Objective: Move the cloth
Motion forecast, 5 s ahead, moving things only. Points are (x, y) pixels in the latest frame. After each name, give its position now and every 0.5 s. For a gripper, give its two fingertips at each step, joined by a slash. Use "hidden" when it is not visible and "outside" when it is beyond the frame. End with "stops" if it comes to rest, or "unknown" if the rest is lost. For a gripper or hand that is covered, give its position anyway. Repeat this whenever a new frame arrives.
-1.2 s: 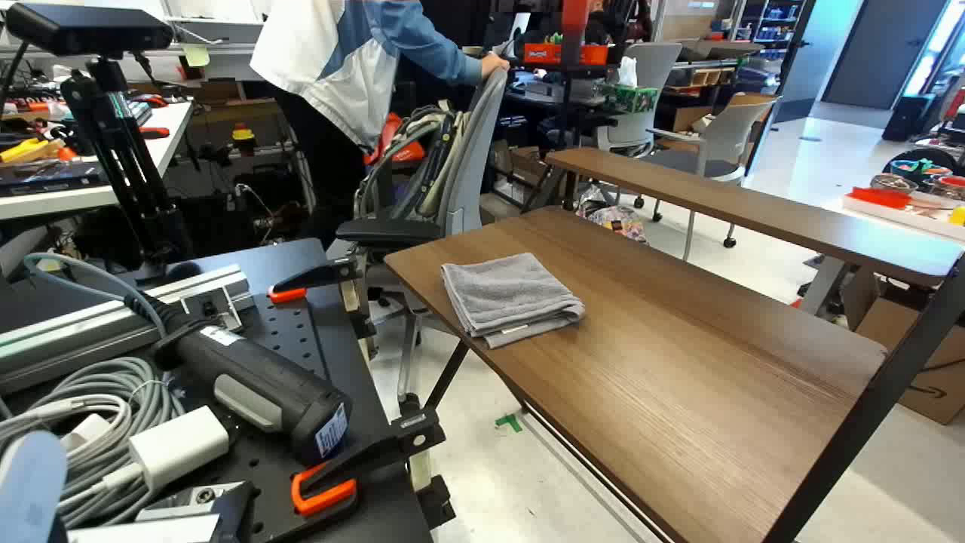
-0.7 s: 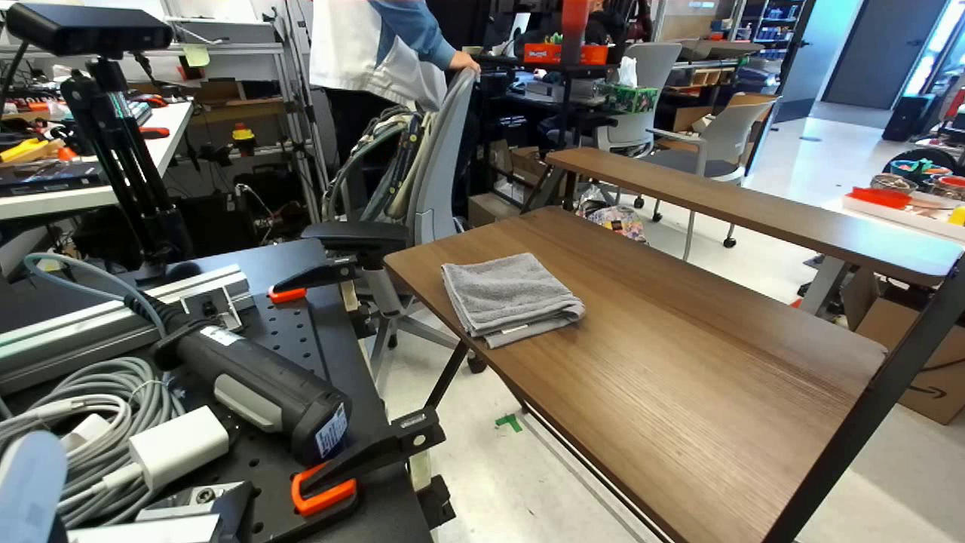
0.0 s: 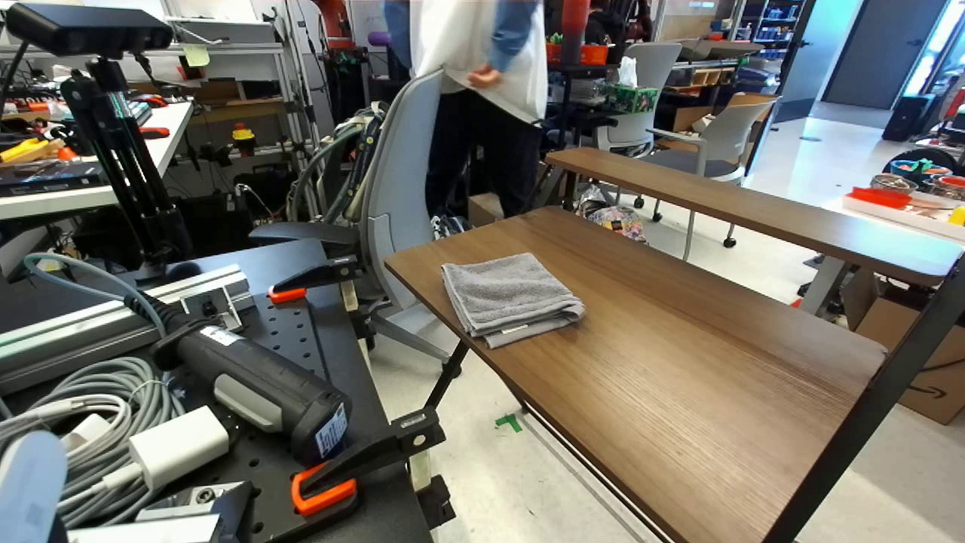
gripper: outside outside outside (469, 39)/(448, 22) (493, 182)/(479, 154) (505, 241)/(497, 212) (511, 271)/(503, 242) (523, 291)/(516, 259) (532, 299)/(523, 266) (545, 304)/(537, 271) (557, 317)/(550, 283)

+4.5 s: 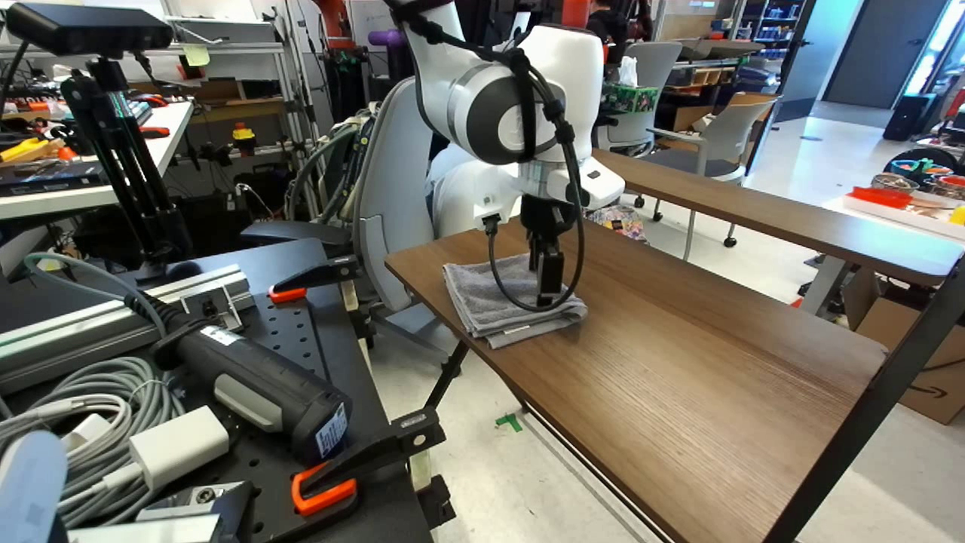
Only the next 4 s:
gray folded cloth: (513, 299) (524, 305) (531, 309) (531, 309) (531, 309) (531, 309) (544, 316) (591, 336) (626, 350)
gripper: (544, 304)/(535, 270) (556, 316)/(549, 282) (571, 314)/(569, 280) (567, 304)/(565, 271) (563, 304)/(561, 271) (559, 321)/(555, 286) (570, 326)/(565, 290) (623, 349)/(615, 310) (675, 370)/(665, 325)

